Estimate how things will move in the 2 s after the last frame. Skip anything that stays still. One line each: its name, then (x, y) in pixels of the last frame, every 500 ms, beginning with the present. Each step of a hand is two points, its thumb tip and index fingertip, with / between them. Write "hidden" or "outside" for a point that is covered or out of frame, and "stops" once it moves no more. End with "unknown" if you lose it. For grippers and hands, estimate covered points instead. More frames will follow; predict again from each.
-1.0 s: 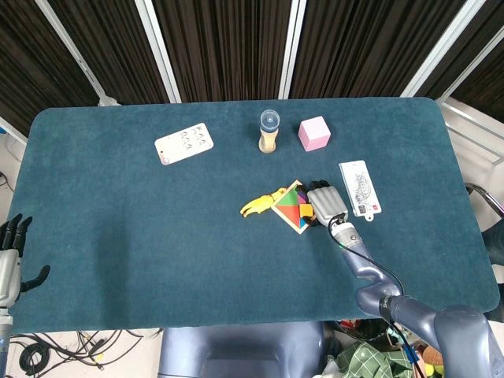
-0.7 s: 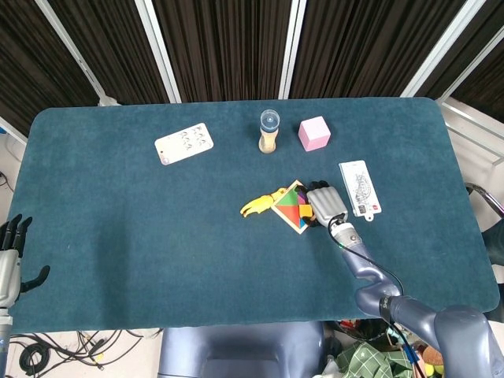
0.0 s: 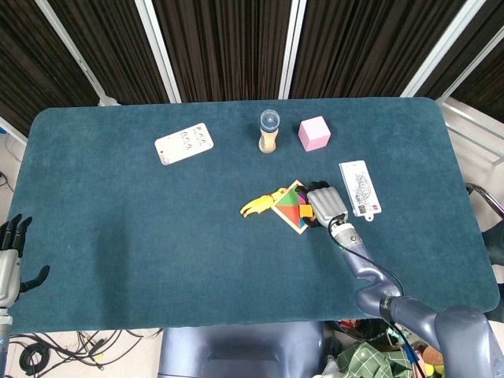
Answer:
right robot hand: (304, 218)/(297, 190) (304, 218)/(297, 190) (304, 218)/(297, 190) (319, 217)/(311, 186) (372, 236)/(366, 198)

